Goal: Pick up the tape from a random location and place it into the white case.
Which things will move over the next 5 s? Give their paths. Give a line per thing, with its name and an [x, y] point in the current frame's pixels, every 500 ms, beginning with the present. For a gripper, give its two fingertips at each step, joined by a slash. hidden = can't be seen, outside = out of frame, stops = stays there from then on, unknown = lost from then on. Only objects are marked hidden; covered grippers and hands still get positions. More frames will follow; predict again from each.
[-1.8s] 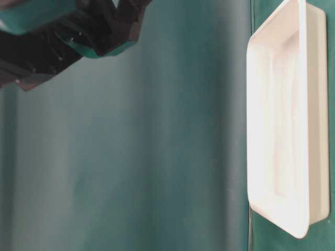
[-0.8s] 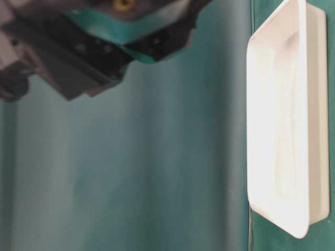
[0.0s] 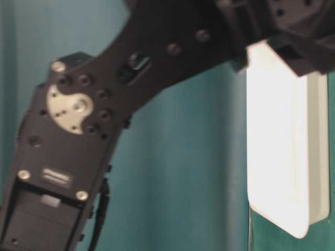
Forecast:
red tape roll: hidden hidden hidden hidden hidden hidden hidden hidden hidden [110, 5] [122, 35]

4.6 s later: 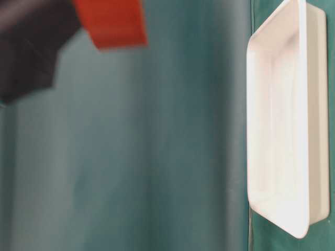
red tape roll: [110, 5] [126, 45] [141, 85] [150, 106] [154, 117] [157, 124] [172, 123] [236, 125] [274, 125] [281, 126] [288, 128]
left gripper: outside outside [153, 107]/[152, 111] [155, 112]/[155, 117] [160, 122]/[159, 127] [163, 128]/[162, 134] [178, 127]/[177, 133] [241, 128]/[239, 133] [279, 128]/[275, 134] [278, 128]/[270, 139] [277, 128]/[265, 145]

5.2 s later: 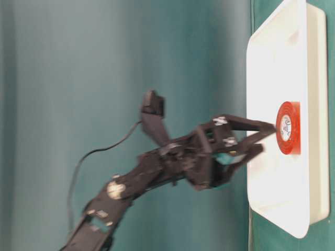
left gripper: [276, 129]/[263, 147] [224, 127]/[217, 145] [227, 113]/[220, 131] [223, 123]/[216, 138] [184, 174]/[177, 179] [133, 237]/[128, 232] outside outside outside outside outside

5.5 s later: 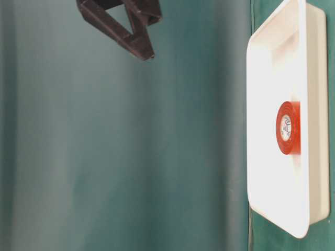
right gripper: [152, 57]/[160, 19] [188, 56]/[202, 21] [224, 55]/[245, 24] [225, 54]/[245, 23] [225, 54]/[245, 24] [225, 55]/[245, 25] [292, 54]/[309, 23] outside outside outside outside

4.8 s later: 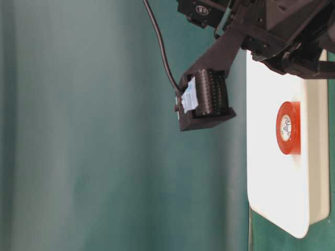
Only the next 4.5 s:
white tape roll: hidden hidden [272, 59] [198, 50] [160, 42] [160, 42] [156, 51] [153, 59] [152, 66] [163, 69]
right gripper: outside outside [291, 58]/[301, 44] [211, 49]/[218, 36] [171, 42]/[176, 29] [170, 42]/[176, 29] [167, 50]/[172, 42] [163, 59]/[168, 54] [162, 66]/[166, 66] [172, 70]/[176, 70]

